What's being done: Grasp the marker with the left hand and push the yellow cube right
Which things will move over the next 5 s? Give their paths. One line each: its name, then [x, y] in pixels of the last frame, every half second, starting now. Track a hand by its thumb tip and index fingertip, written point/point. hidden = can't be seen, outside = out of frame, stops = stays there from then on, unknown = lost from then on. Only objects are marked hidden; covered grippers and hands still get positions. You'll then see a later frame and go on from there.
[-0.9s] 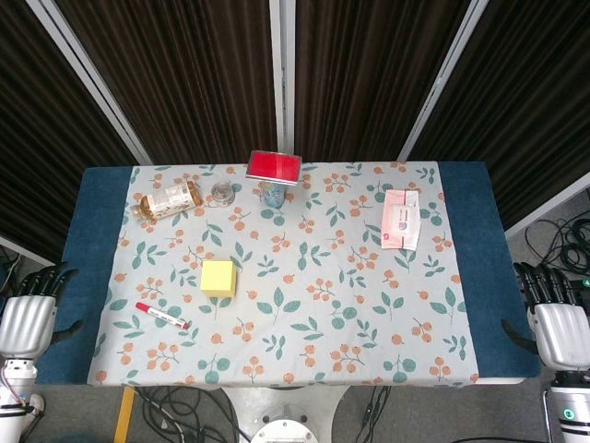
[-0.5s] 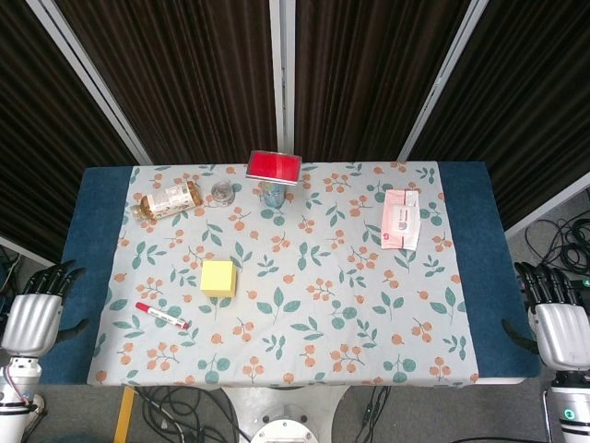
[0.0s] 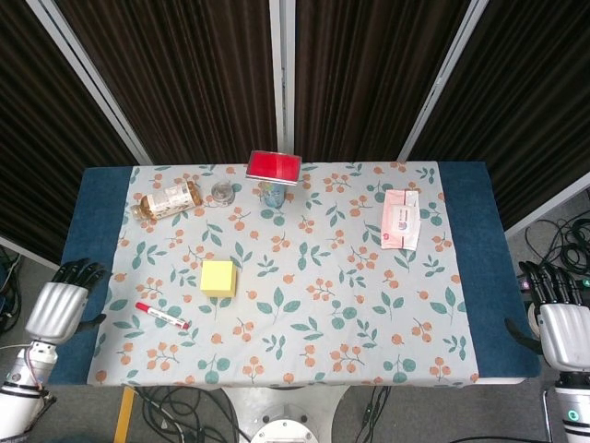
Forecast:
white marker with red cap: [162, 316] [162, 316] [162, 316] [162, 316] [162, 316] [162, 316] [164, 313] [150, 302] [153, 284] [174, 277] [197, 276]
yellow cube: [218, 279] [218, 279] [218, 279] [218, 279] [218, 279] [218, 279] [218, 279] [218, 279] [218, 279] [221, 279] [240, 281]
left hand: [105, 316]/[105, 271] [126, 319]/[139, 287] [141, 320]/[154, 296] [147, 319]/[159, 300] [153, 318]/[162, 304] [155, 318]/[163, 305] [156, 317]/[162, 305] [143, 307]/[147, 296] [147, 289]/[150, 277] [169, 281]/[173, 270] [193, 281]/[198, 269]

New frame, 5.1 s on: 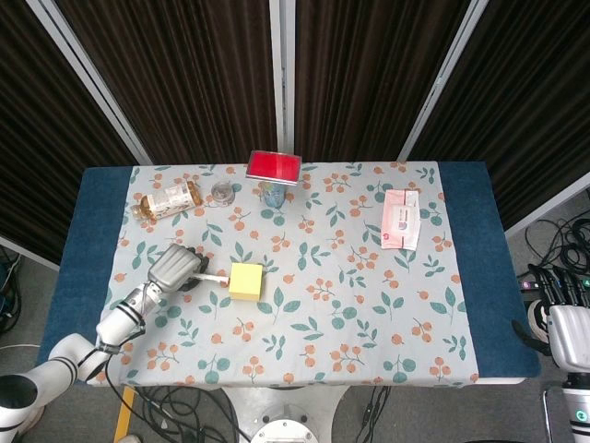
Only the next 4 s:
white marker with red cap: [201, 276] [221, 278] [225, 281] [241, 284] [268, 285] [263, 282] [224, 274] [217, 272] [217, 272]
yellow cube: [245, 281] [265, 284] [275, 286] [284, 287] [313, 288] [325, 290] stops
left hand: [198, 281]/[203, 269] [216, 282]/[220, 272] [220, 285]/[225, 274] [237, 289]/[242, 278] [263, 289]/[268, 277] [257, 286]/[263, 273] [215, 279]/[222, 262] [174, 281]/[182, 249] [102, 287]/[100, 240]
right hand: [513, 322]/[529, 265] [509, 324]/[521, 267] [504, 325]/[515, 268] [508, 324]/[520, 268] [510, 325]/[522, 268] [510, 323]/[522, 267] [509, 322]/[520, 267] stops

